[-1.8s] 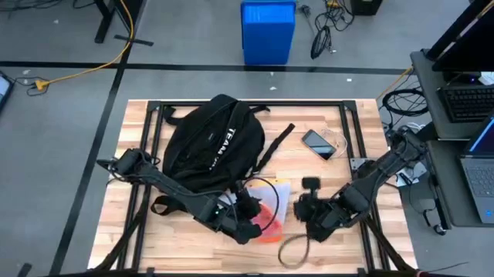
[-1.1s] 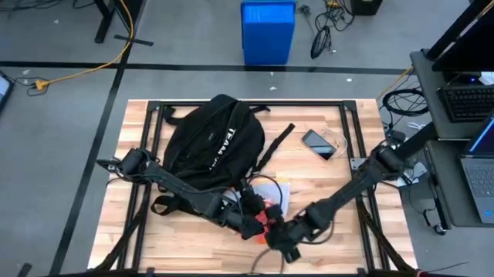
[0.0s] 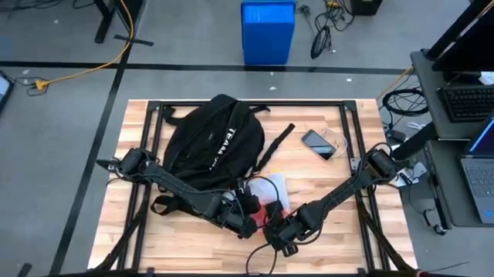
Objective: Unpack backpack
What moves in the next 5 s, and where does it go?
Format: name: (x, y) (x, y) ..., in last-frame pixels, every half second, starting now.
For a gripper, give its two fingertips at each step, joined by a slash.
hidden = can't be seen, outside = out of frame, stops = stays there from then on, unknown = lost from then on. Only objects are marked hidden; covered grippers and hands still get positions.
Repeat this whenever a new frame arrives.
right gripper: (260, 214)/(272, 208) (262, 209)/(274, 204) (260, 209)/(271, 203) (260, 214)/(270, 207) (259, 215)/(269, 208) (257, 212)/(268, 205) (254, 212)/(265, 204) (250, 212)/(261, 203) stops

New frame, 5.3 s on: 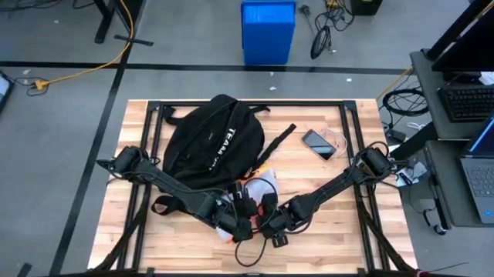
round pink disc: (255, 216) (254, 216) (254, 216) (253, 216) (253, 216) (254, 217) (256, 220) (269, 234) (281, 248) (289, 229) (296, 209)
right gripper: (249, 212)/(260, 201) (248, 212)/(259, 202) (248, 213)/(259, 202) (247, 213)/(257, 202) (248, 212)/(256, 204) (250, 214)/(256, 207) (254, 218)/(259, 213) (264, 232)/(270, 227) (275, 245)/(281, 241) (283, 228)/(289, 226) (291, 211)/(297, 212)

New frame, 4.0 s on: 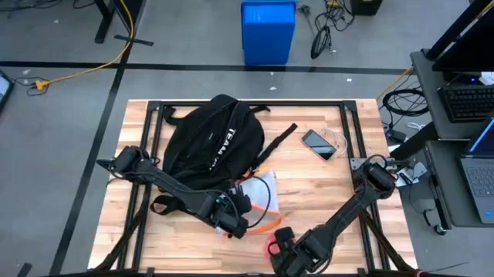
round pink disc: (281, 248) (289, 229) (296, 209) (304, 190) stops
left gripper: (240, 202)/(242, 203) (238, 205)/(241, 206) (236, 208)/(239, 209) (235, 211)/(237, 212) (235, 211)/(237, 212) (236, 210)/(239, 211) (239, 207)/(242, 209) stops
right gripper: (275, 245)/(281, 241) (283, 228)/(289, 226) (291, 211)/(297, 212) (299, 194)/(306, 197) (301, 191)/(310, 195) (292, 200)/(307, 203) (272, 215)/(286, 212) (250, 216)/(262, 208) (250, 205)/(260, 198) (248, 205)/(258, 197) (246, 204)/(256, 196)

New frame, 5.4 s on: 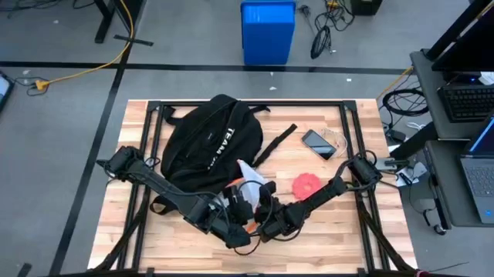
white mesh pouch with orange trim: (243, 201) (243, 201) (245, 201) (250, 199) stops
white and blue card box: hidden hidden hidden hidden (292, 218) (308, 204) (309, 185) stops
right gripper: (245, 203)/(254, 195) (246, 205)/(252, 199) (249, 212)/(254, 208) (268, 218)/(272, 214) (296, 218)/(299, 215) (312, 205)/(315, 202) (313, 187)/(316, 185) (308, 188)/(314, 185) (301, 193)/(315, 188) (289, 206)/(302, 199) (278, 219)/(289, 211)

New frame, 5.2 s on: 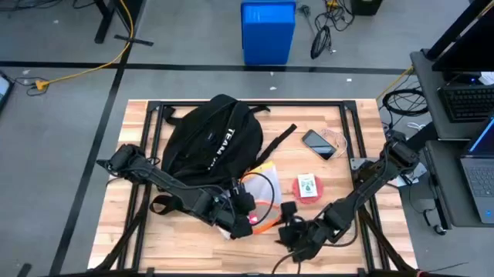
right gripper: (273, 224)/(284, 215) (258, 220)/(269, 211) (247, 217)/(257, 206) (246, 215)/(256, 204) (245, 213)/(254, 202) (244, 211)/(252, 202) (245, 211)/(250, 205) (246, 213)/(251, 208) (267, 221)/(272, 216) (290, 215)/(296, 212) (306, 210)/(310, 206)

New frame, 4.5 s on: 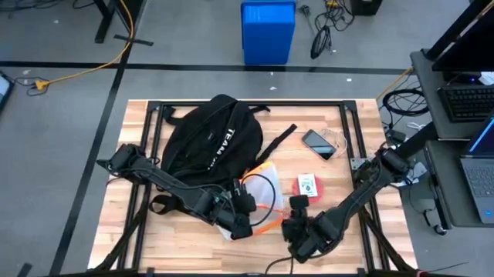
right gripper: (290, 215)/(296, 212) (306, 210)/(310, 206) (322, 205)/(324, 199) (331, 204)/(333, 197) (329, 207)/(332, 200) (328, 210)/(333, 199) (309, 214)/(315, 201) (278, 219)/(284, 206) (255, 219)/(262, 208) (251, 213)/(257, 205) (252, 212)/(259, 205)

